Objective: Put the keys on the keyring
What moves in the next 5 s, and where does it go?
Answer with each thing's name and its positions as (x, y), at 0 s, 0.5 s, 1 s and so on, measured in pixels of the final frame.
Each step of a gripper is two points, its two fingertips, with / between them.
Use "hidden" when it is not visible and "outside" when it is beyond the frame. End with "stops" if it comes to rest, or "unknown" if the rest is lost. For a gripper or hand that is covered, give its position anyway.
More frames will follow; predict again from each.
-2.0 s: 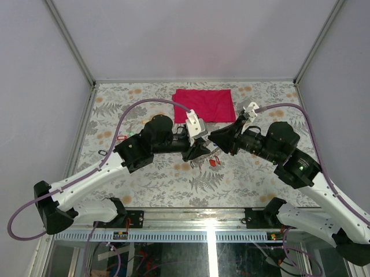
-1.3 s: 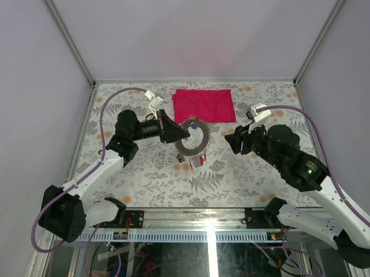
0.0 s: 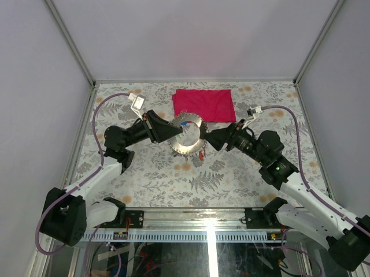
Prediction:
metal keyring disc with tagged keys: (188, 134) (193, 130) (198, 126) (203, 122) (210, 128) (212, 129) (211, 132) (209, 136) (207, 139) (205, 142) (201, 148)
robot's left gripper: (182, 126)/(182, 127) (180, 122)/(180, 123) (177, 118)/(178, 121) (165, 114)/(172, 120) (166, 117)/(176, 125) (188, 131)/(198, 144) (202, 131)/(209, 147) (196, 121)/(205, 138) (196, 115)/(204, 133) (200, 120)/(204, 132) (201, 123)/(204, 130)
robot's right gripper: (204, 134)/(212, 131) (197, 128)/(199, 128) (200, 128)/(200, 128) (214, 122)/(214, 122) (220, 128)/(221, 128) (222, 129)/(223, 129) (221, 131)/(221, 131) (218, 134)/(218, 134) (216, 138)/(216, 138) (214, 139)/(215, 139) (213, 140)/(216, 140)

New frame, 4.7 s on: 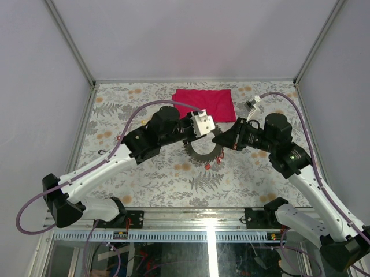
metal keyring disc with tagged keys: (204, 144) (198, 151) (196, 150) (189, 136) (179, 127) stops
robot's left gripper: (202, 122)/(204, 129) (197, 131)/(199, 138) (196, 134)/(199, 139) (181, 120)/(185, 124) (170, 113)/(174, 118) (171, 114)/(176, 118) stops
robot's right gripper: (214, 140)/(214, 140) (219, 134)/(225, 133) (234, 139)/(241, 133) (225, 142)/(231, 134) (197, 156)/(199, 149) (196, 147)/(198, 143) (195, 144)/(197, 140) (195, 142)/(198, 138) (196, 141)/(199, 136) (195, 140)/(198, 135) (197, 142)/(200, 138)

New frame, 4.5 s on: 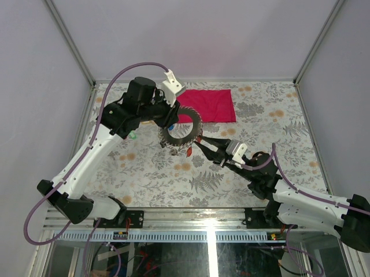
robot's right gripper: (195, 140)/(198, 135) (198, 143)/(200, 139) (194, 146)/(196, 143) (192, 144)/(194, 141) (192, 145)/(195, 139) (193, 144)/(196, 139) (196, 140)/(199, 136) (196, 139)/(197, 137) (195, 137)/(197, 135) stops

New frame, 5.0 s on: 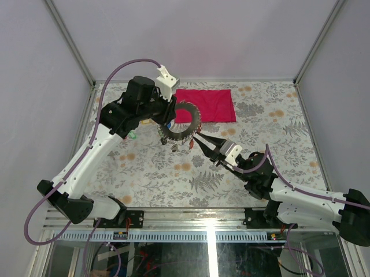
metal keyring disc with tagged keys: (179, 121) (179, 120) (179, 120) (179, 120) (179, 126) (178, 143) stops
robot's left gripper: (170, 111)/(175, 115) (170, 111)/(175, 114) (169, 111)/(175, 114) (169, 110)/(174, 113) (172, 114)/(177, 119) (184, 124)/(185, 131) (191, 127)/(191, 134) stops
robot's right gripper: (194, 136)/(197, 132) (195, 133)/(197, 131) (196, 132)/(196, 132) (199, 130)/(200, 130) (210, 136)/(215, 130) (217, 144)/(224, 133) (206, 157)/(209, 148) (201, 150)/(202, 145) stops

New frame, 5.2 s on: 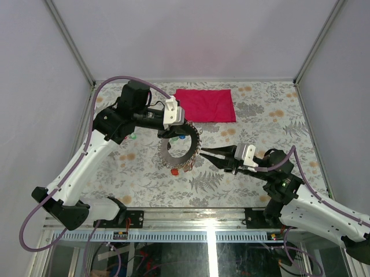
metal keyring disc with tagged keys: (179, 144) (179, 144) (179, 144) (179, 144) (179, 143) (181, 145) (197, 154) (205, 160) (204, 158) (198, 155) (193, 153)
robot's left gripper: (190, 125)/(189, 133) (190, 125)/(189, 132) (190, 125)/(189, 132) (190, 125)/(189, 132) (190, 125)/(189, 132) (189, 127)/(189, 134) (193, 135)/(193, 141) (193, 133)/(193, 144) (194, 133)/(194, 142) (193, 132)/(192, 140) (189, 136)/(188, 142)
robot's right gripper: (200, 152)/(201, 149) (199, 151)/(200, 149) (199, 149)/(200, 147) (198, 150)/(200, 145) (199, 146)/(200, 145) (202, 142)/(202, 142) (205, 145)/(205, 145) (208, 147)/(208, 147) (205, 143)/(205, 143) (199, 142)/(199, 142) (200, 137)/(200, 137)

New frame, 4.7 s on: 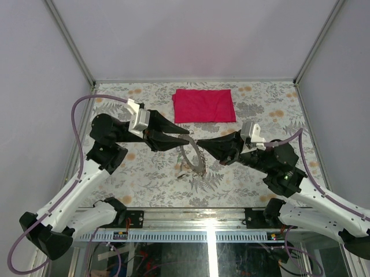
metal keyring disc with tagged keys: (192, 154) (194, 152) (196, 151) (195, 151) (194, 152) (195, 154) (195, 156) (195, 156) (195, 156) (194, 159) (196, 165)
robot's left gripper: (190, 133)/(190, 140) (190, 136)/(190, 142) (196, 139)/(195, 145) (196, 137)/(196, 143) (197, 137)/(196, 145) (197, 137)/(196, 145) (197, 137)/(196, 144) (197, 141)/(197, 143) (198, 140)/(198, 140) (198, 147)/(198, 148) (198, 156)/(198, 156)
robot's right gripper: (198, 141)/(198, 141) (200, 136)/(200, 136) (197, 137)/(197, 137) (197, 141)/(197, 141) (197, 141)/(197, 141) (198, 142)/(198, 142) (197, 142)/(197, 142) (198, 142)/(198, 142) (205, 144)/(207, 136) (206, 148)/(208, 139) (202, 161)/(203, 152)

